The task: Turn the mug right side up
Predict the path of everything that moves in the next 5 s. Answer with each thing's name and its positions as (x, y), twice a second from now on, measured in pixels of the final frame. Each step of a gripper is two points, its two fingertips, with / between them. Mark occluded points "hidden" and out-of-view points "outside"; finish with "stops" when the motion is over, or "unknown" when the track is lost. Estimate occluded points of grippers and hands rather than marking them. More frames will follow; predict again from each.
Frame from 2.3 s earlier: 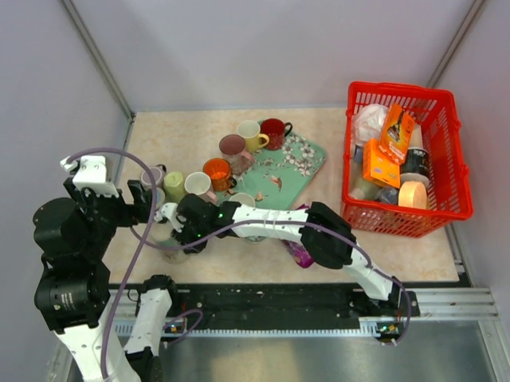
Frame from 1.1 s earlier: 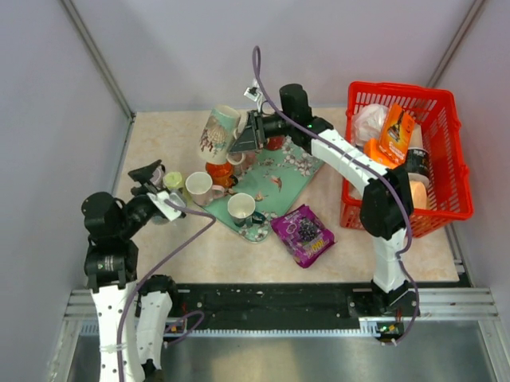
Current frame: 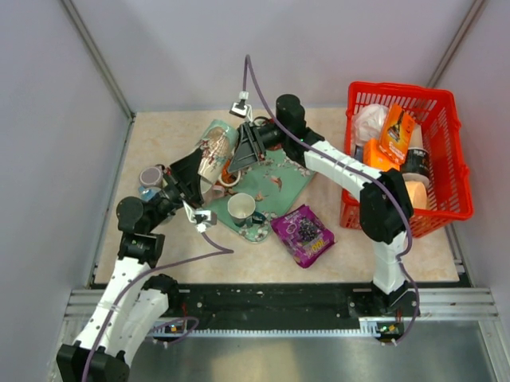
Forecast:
cream patterned mug: (217, 153) (210, 190) (203, 231) (200, 253) (201, 252) (201, 251) (201, 251) (198, 253) (215, 225) (244, 179) (269, 144)
robot's left gripper: (202, 151)/(203, 152) (188, 184)/(189, 187) (192, 238)/(192, 240) (198, 237)/(199, 239) (192, 212)/(200, 231) (124, 195)/(156, 198) (108, 213)/(140, 206) (112, 221)/(142, 212) (97, 211)/(130, 202) (30, 196)/(72, 178) (139, 186)/(163, 190)
robot's right gripper: (228, 171)/(226, 171) (241, 150)/(248, 143) (265, 161)/(280, 143) (273, 177)/(286, 156) (276, 194)/(285, 170) (243, 244)/(244, 217) (225, 266)/(227, 241) (222, 265)/(222, 254) (220, 259)/(220, 255) (216, 200)/(217, 196) (281, 166)/(284, 163)

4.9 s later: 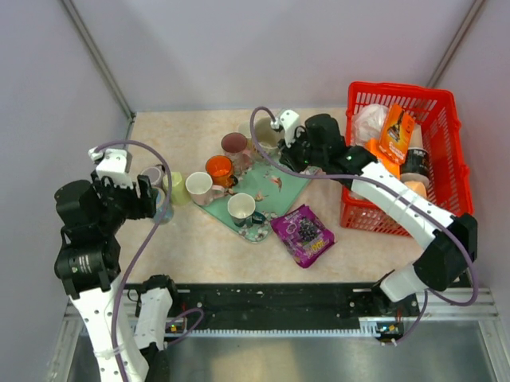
cream patterned mug: (269, 138) (263, 159) (257, 176) (257, 178) (257, 180) stops
blue mug with yellow interior: (157, 205) (157, 205) (157, 205) (157, 205) (157, 205) (157, 205) (157, 205) (158, 212) (160, 222) (161, 231) (162, 235)
robot's left gripper: (131, 186)/(156, 189) (146, 185)/(168, 188) (146, 187)/(168, 190) (146, 187)/(168, 190) (148, 193)/(170, 195) (135, 185)/(160, 180) (135, 187)/(157, 181) (144, 194)/(160, 189) (147, 219)/(167, 212) (132, 230)/(151, 216) (146, 225)/(154, 218)
robot's right gripper: (280, 159)/(283, 156) (281, 177)/(283, 174) (272, 190)/(274, 187) (271, 196)/(273, 193) (265, 201)/(273, 192) (264, 182)/(279, 165) (270, 174)/(287, 155) stops

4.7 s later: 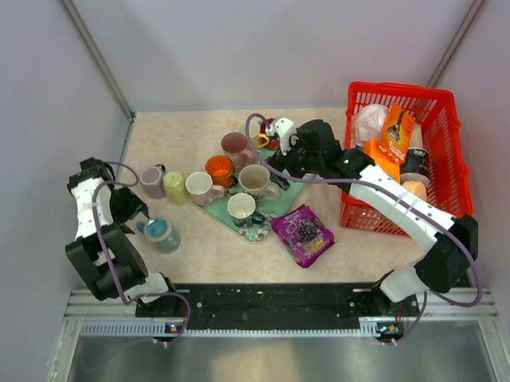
blue mug with yellow interior: (162, 235) (170, 234) (191, 232) (195, 241) (198, 249) (198, 249) (198, 249) (198, 249) (196, 246) (191, 208) (214, 154)
robot's left gripper: (135, 232)/(149, 218) (154, 220)/(158, 216) (192, 214)/(197, 214) (199, 223)/(203, 226) (210, 232)/(214, 242) (173, 177)/(199, 189) (152, 190)/(180, 185) (135, 214)/(159, 194) (122, 196)/(148, 178) (92, 124)/(133, 128) (148, 146)/(173, 176)
robot's right gripper: (271, 178)/(288, 159) (272, 179)/(288, 161) (274, 182)/(289, 163) (275, 183)/(290, 163) (278, 184)/(293, 164) (272, 181)/(285, 155) (228, 232)/(219, 205) (221, 249)/(214, 235) (216, 245)/(214, 241) (206, 198)/(206, 194) (228, 156)/(229, 155)

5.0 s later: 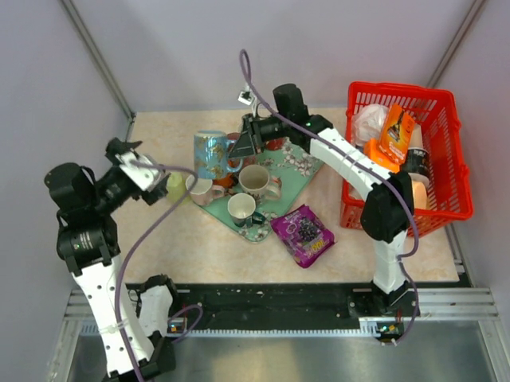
blue mug with yellow interior: (214, 154) (213, 152) (215, 149) (211, 170) (203, 220) (205, 255) (209, 254) (209, 254) (208, 254) (207, 245) (205, 204)
robot's left gripper: (142, 142)/(170, 171) (195, 151)/(204, 180) (210, 142)/(210, 142) (199, 161)/(199, 162) (198, 206)/(199, 208) (204, 241)/(205, 242) (205, 230)/(208, 240) (149, 193)/(179, 200) (136, 198)/(166, 191) (139, 197)/(169, 192) (114, 173)/(150, 169)
robot's right gripper: (227, 158)/(227, 156) (228, 154)/(227, 154) (228, 158)/(229, 159) (240, 150)/(242, 145) (264, 199)/(264, 174) (268, 203)/(269, 180) (270, 205)/(272, 182) (245, 238)/(243, 212) (225, 263)/(224, 240) (224, 258)/(224, 254) (219, 232)/(219, 227)

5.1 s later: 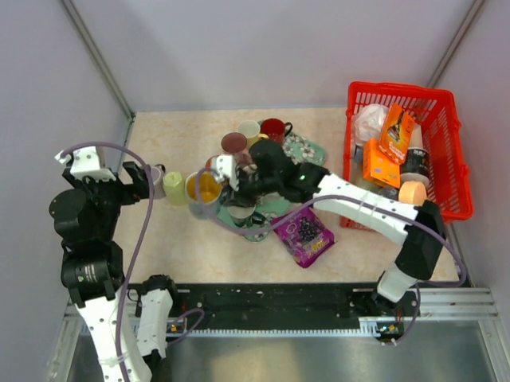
blue mug with yellow interior: (205, 193) (258, 130) (267, 149) (268, 162) (268, 166) (267, 167) (267, 169) (266, 171) stops
robot's left gripper: (111, 168)/(147, 164) (115, 159)/(147, 153) (115, 157)/(145, 151) (116, 159)/(146, 153) (115, 160)/(145, 153) (117, 159)/(146, 153) (117, 160)/(147, 154) (119, 162)/(148, 155) (122, 166)/(152, 159) (126, 176)/(152, 166) (131, 170)/(153, 160)
robot's right gripper: (223, 202)/(223, 197) (273, 139)/(276, 135) (280, 162)/(282, 158) (283, 177)/(285, 174) (282, 179)/(284, 176) (280, 181)/(282, 178) (282, 193)/(286, 187) (282, 192)/(284, 188) (280, 195)/(286, 185) (292, 176)/(300, 162) (295, 176)/(305, 162)

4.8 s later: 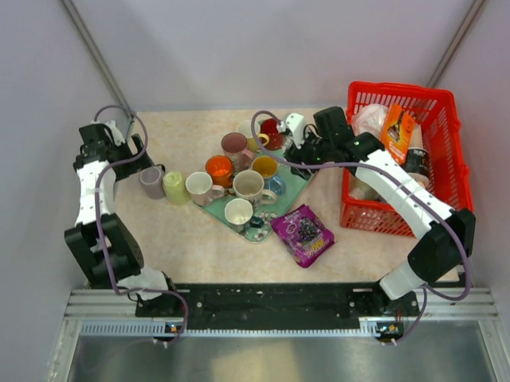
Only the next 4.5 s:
lilac mug with black handle: (153, 181) (152, 184) (151, 199) (166, 221) (181, 241) (186, 242) (188, 242) (188, 242) (186, 244) (184, 246)
robot's left gripper: (129, 175)/(152, 164) (141, 174)/(163, 166) (141, 192)/(163, 186) (150, 221)/(172, 218) (176, 226)/(193, 236) (182, 221)/(200, 235) (152, 188)/(181, 191) (106, 198)/(138, 184) (110, 198)/(141, 184) (115, 197)/(145, 183)
robot's right gripper: (293, 171)/(302, 156) (296, 177)/(305, 162) (296, 177)/(305, 163) (297, 181)/(306, 167) (297, 184)/(306, 170) (295, 189)/(303, 173) (252, 202)/(252, 181) (216, 231)/(209, 215) (208, 243)/(202, 228) (200, 241)/(199, 237)

